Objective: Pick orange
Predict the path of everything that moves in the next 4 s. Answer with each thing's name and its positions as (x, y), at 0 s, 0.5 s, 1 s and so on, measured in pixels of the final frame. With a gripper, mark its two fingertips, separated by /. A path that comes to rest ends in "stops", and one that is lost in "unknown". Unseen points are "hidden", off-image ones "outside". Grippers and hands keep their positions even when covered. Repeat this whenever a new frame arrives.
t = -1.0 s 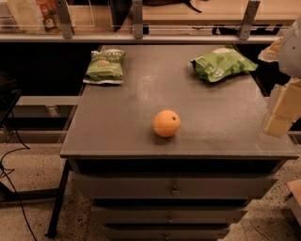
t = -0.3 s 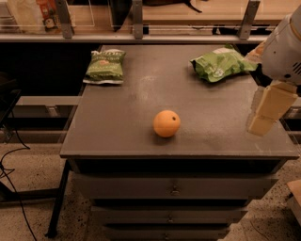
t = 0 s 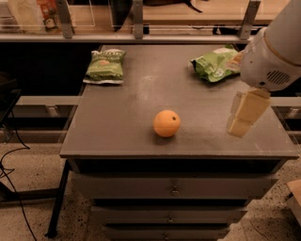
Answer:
orange: (166, 123) (166, 123) (166, 123) (166, 123) (166, 123) (166, 125) (164, 126) (164, 121) (163, 110)
robot gripper: (231, 135)/(226, 65) (208, 139)/(202, 74) (190, 142)/(185, 80) (181, 149)/(174, 90) (172, 153)/(165, 99) (161, 149)/(157, 111) (157, 142)/(154, 115) (156, 136)/(153, 108) (156, 126)/(152, 94)

